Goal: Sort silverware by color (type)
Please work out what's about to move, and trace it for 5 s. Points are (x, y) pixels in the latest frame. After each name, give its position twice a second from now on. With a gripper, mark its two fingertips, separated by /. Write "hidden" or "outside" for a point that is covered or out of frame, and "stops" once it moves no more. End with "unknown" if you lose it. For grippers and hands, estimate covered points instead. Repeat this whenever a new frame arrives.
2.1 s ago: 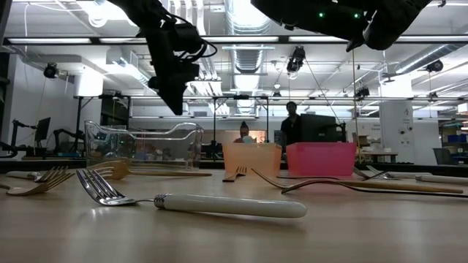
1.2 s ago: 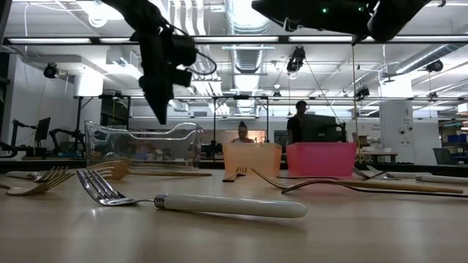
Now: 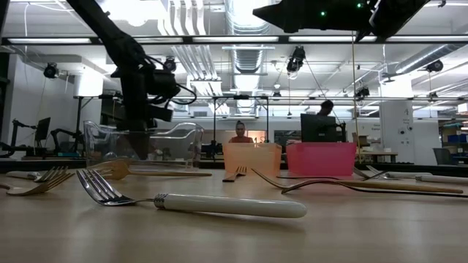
wooden fork: (146, 164) (148, 164) (149, 164) (149, 164) (149, 164) (149, 164) (147, 161) (148, 157) (148, 156) (147, 150) (146, 148)
robot's left gripper: (145, 159)/(143, 160) (147, 157)/(146, 159) (154, 151)/(154, 152) (160, 152)/(159, 153) (156, 166)/(155, 167) (155, 168)/(154, 168) (153, 161)/(153, 161) (156, 158)/(156, 158) (152, 159)/(152, 159) (151, 144)/(151, 144) (152, 137)/(152, 137)
robot's right gripper: (252, 13)/(254, 14) (252, 16)/(253, 16) (252, 18)/(253, 18) (252, 20)/(253, 20) stops

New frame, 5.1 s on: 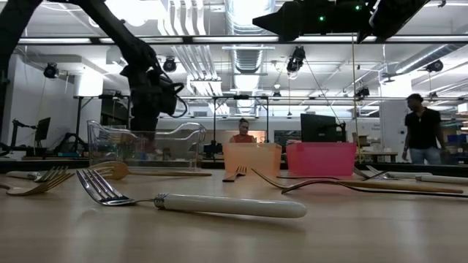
wooden fork: (146, 148) (144, 150) (145, 162) stops
white-handled fork: (422, 177) (422, 177) (422, 177) (422, 177) (422, 177) (422, 177) (422, 177) (422, 177) (422, 177) (401, 158) (376, 134)
robot's left gripper: (151, 141)/(151, 141) (148, 149)/(148, 148) (148, 149)/(148, 148) (159, 126)/(159, 126) (197, 42)/(197, 42) (191, 32)/(191, 32) (192, 38)/(192, 38) (193, 44)/(193, 44) (196, 48)/(196, 48) stops
robot's right gripper: (252, 23)/(253, 23) (252, 23)/(253, 23) (252, 23)/(253, 23) (253, 22)/(254, 22) (260, 79)/(261, 82) (355, 114)/(357, 114) (416, 141)/(416, 141) (428, 162)/(435, 162) (423, 183)/(432, 182) (427, 188)/(428, 188) (367, 134)/(368, 134)

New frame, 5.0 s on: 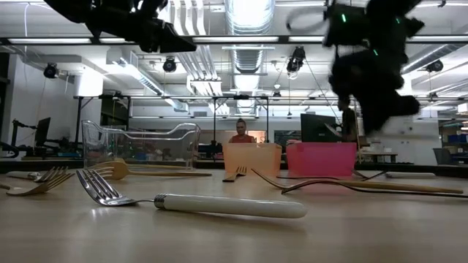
white-handled fork: (376, 134) (310, 101) (298, 106) (302, 118) (305, 128) (307, 138) (309, 140) (309, 140) (311, 147) (312, 153) (312, 155)
robot's left gripper: (196, 48)/(196, 48) (194, 52)/(194, 52) (190, 59)/(190, 59) stops
robot's right gripper: (367, 134)/(368, 134) (282, 90)/(284, 91) (296, 111)/(297, 111) (303, 125)/(305, 125) (301, 136)/(302, 136) (305, 140)/(307, 141) (307, 141)/(308, 141) (306, 141)/(308, 141) (310, 148)/(312, 148) (311, 156)/(312, 156) (308, 156)/(310, 156)

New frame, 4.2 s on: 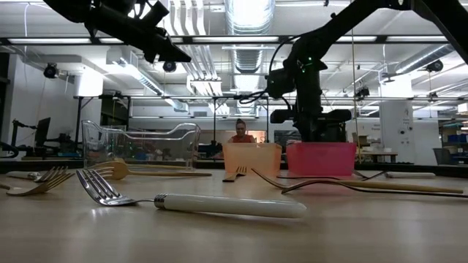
white-handled fork: (312, 151) (312, 154) (312, 156) (313, 159) (314, 162) (313, 162) (312, 163) (311, 166) (311, 167) hidden hidden
robot's right gripper: (310, 152)/(312, 152) (310, 156)/(312, 156) (307, 156)/(309, 156) (310, 160)/(312, 160) (311, 164)/(312, 164) (308, 164)/(310, 164) (306, 165)/(307, 165) (304, 172)/(306, 172) (302, 171)/(308, 171) (298, 153)/(305, 154) (292, 114)/(297, 115)

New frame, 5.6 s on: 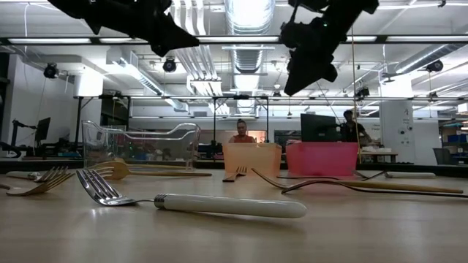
black metal fork: (333, 178) (333, 178) (333, 178) (333, 178) (333, 178) (333, 178) (333, 178) (332, 178) (321, 170) (303, 155) (285, 141)
robot's left gripper: (199, 42)/(199, 42) (214, 5)/(214, 5) (261, 34)/(261, 34) (305, 82)/(305, 82) (315, 131)/(315, 131) (333, 162)/(334, 165) (325, 173)/(325, 178) (324, 185)/(324, 187) (321, 182)/(321, 182) (313, 162)/(313, 162) (282, 135)/(282, 135)
robot's right gripper: (287, 93)/(288, 95) (293, 78)/(293, 79) (308, 33)/(306, 36) (330, 10)/(328, 13) (334, 9)/(332, 12) (335, 11)/(333, 14) stops

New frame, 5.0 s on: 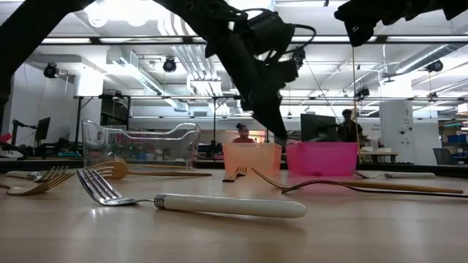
black metal fork: (285, 141) (269, 135) (254, 129) (255, 129) (257, 130) (259, 140) (257, 145) (254, 149) (251, 153) (249, 155) (248, 156)
robot's left gripper: (282, 135)/(282, 135) (261, 121)/(261, 121) (251, 128)/(251, 128) (251, 127)/(251, 127) (253, 127)/(253, 127) (257, 140)/(257, 140) (258, 139)/(258, 139) (254, 139)/(254, 139) (250, 147)/(250, 147) (248, 149)/(248, 149) (245, 150)/(246, 150)
robot's right gripper: (337, 11)/(335, 14) (337, 12)/(335, 15) (339, 18)/(337, 21) (342, 25)/(340, 28) (339, 28)/(337, 31) stops

